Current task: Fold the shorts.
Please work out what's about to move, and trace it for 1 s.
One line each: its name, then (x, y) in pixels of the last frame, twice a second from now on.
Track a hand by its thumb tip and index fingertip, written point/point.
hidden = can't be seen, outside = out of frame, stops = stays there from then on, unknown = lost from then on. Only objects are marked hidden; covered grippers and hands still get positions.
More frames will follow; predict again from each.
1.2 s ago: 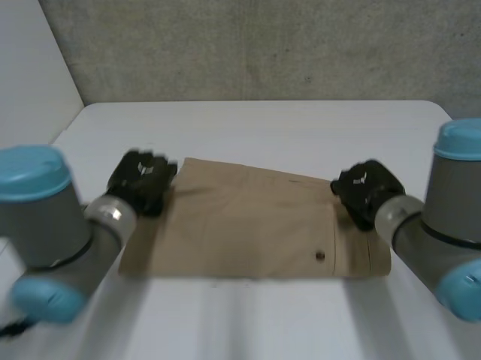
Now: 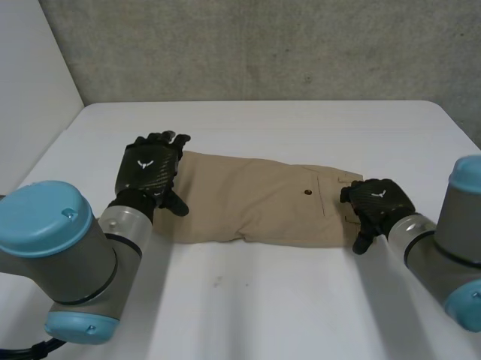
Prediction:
tan shorts: (254, 200) (302, 213) (278, 217)
right robot hand: (358, 250)/(343, 200) (408, 205)/(398, 184) (253, 221)/(247, 209)

